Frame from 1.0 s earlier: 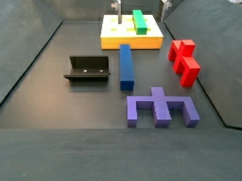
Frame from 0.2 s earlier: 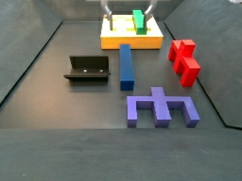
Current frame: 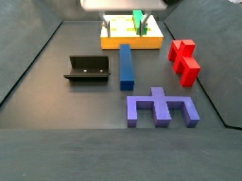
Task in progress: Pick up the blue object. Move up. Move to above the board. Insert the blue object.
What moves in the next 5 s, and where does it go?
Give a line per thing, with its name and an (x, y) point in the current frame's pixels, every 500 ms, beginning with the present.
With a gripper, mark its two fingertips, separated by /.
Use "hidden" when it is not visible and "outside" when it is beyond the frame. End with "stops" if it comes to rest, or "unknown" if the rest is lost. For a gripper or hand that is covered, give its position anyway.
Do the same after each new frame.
long blue block: (127, 67) (127, 67) (127, 67) (127, 67) (127, 67) (131, 67) (130, 67) (129, 66) (130, 53) (132, 21) hidden
gripper: (109, 35)/(139, 35) (112, 50)/(139, 50) (114, 56)/(140, 55) (116, 61)/(142, 60) (116, 63)/(141, 62) (123, 62)/(134, 61) (123, 62)/(134, 62) (122, 61)/(133, 60) (121, 47)/(133, 47) outside outside

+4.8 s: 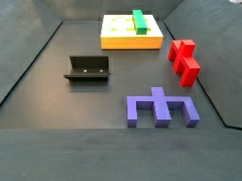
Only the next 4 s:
long blue block: hidden hidden hidden hidden hidden hidden (122, 12) (120, 19) (121, 22)
gripper: outside outside outside outside outside outside (117, 8)/(127, 8) (114, 17)/(123, 18) (115, 18)/(123, 18)

